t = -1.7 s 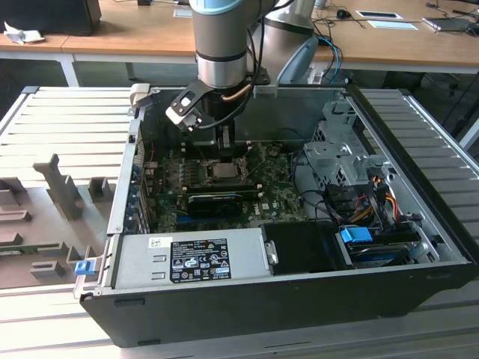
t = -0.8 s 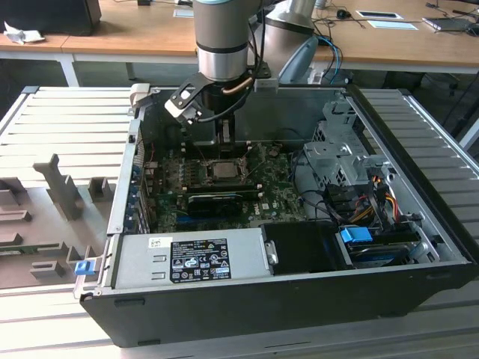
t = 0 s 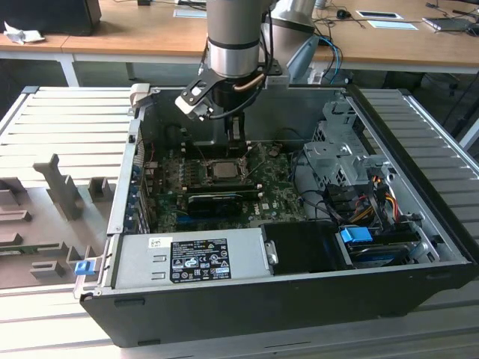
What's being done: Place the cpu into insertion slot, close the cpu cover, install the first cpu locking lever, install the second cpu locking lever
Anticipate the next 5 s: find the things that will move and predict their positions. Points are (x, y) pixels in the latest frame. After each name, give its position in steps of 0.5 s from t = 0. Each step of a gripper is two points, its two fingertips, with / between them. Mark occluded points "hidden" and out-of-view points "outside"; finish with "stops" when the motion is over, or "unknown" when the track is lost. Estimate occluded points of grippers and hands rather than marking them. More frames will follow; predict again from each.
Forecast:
gripper: (235, 160)/(235, 160) (235, 156)/(235, 156) (235, 152)/(235, 152) (236, 149)/(236, 149) (240, 148)/(240, 148) (244, 148)/(244, 147) (251, 147)/(251, 147) (257, 146)/(257, 146) (261, 146)/(261, 146) (266, 146)/(265, 146) (268, 146)/(268, 146)

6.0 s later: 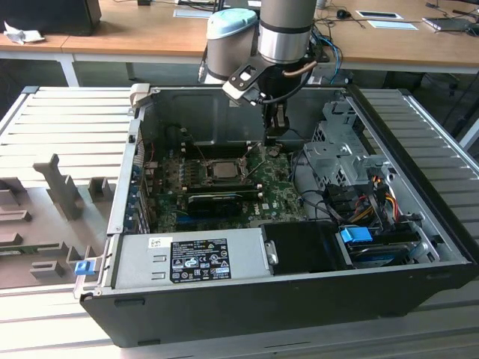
metal cpu socket cover: (254, 159) (254, 159) (254, 159) (253, 159) (252, 159) (252, 158) (251, 158) (250, 158) (247, 157) (245, 157) (242, 157)
gripper: (271, 150)/(271, 150) (272, 150)/(272, 150) (273, 151)/(273, 150) (277, 153)/(277, 153) (274, 157)/(274, 157) (270, 157)/(270, 157) (269, 157)/(269, 157) (266, 158)/(266, 157) (261, 158)/(261, 158) (257, 158)/(257, 158) (254, 158)/(254, 158)

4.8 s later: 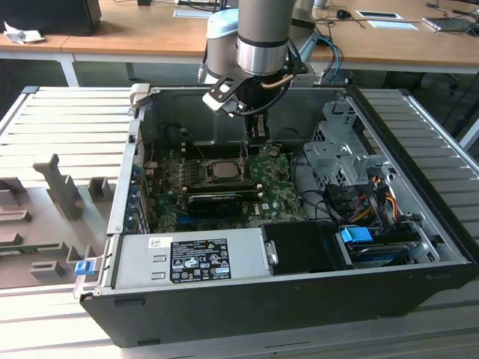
metal cpu socket cover: (243, 156) (239, 157) (235, 159) (231, 160) (229, 162) (228, 165) (227, 167) stops
gripper: (255, 158)/(255, 158) (252, 158)/(252, 158) (247, 159)/(247, 159) (239, 161)/(239, 161) (236, 165)/(236, 165) (235, 166)/(235, 166) (232, 166)/(232, 166) (229, 166)/(229, 166) stops

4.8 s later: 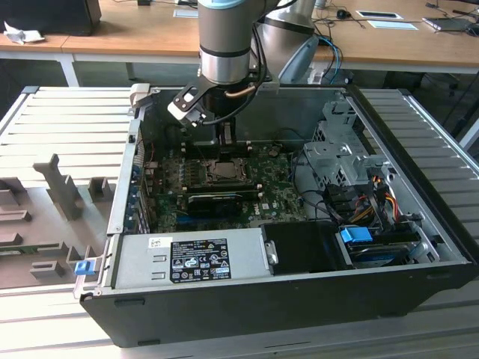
gripper: (226, 165)/(226, 165) (226, 164)/(226, 164) (226, 162)/(226, 162) (226, 158)/(226, 158) (226, 153)/(226, 153) (226, 146)/(226, 146) stops

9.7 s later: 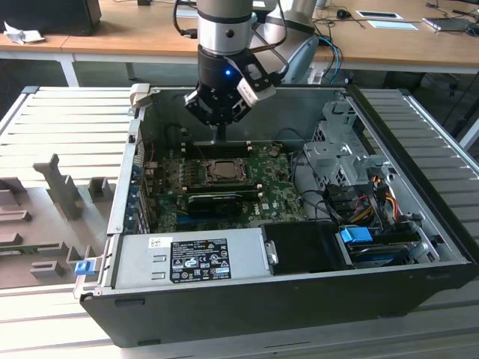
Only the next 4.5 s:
gripper: (221, 145)/(221, 145) (216, 146)/(216, 146) (216, 146)/(216, 146) (215, 146)/(214, 146) (207, 147)/(207, 147) (203, 147)/(203, 147) (201, 147)/(200, 147) (192, 149)/(192, 149) (187, 152)/(187, 152) (186, 153)/(186, 153)

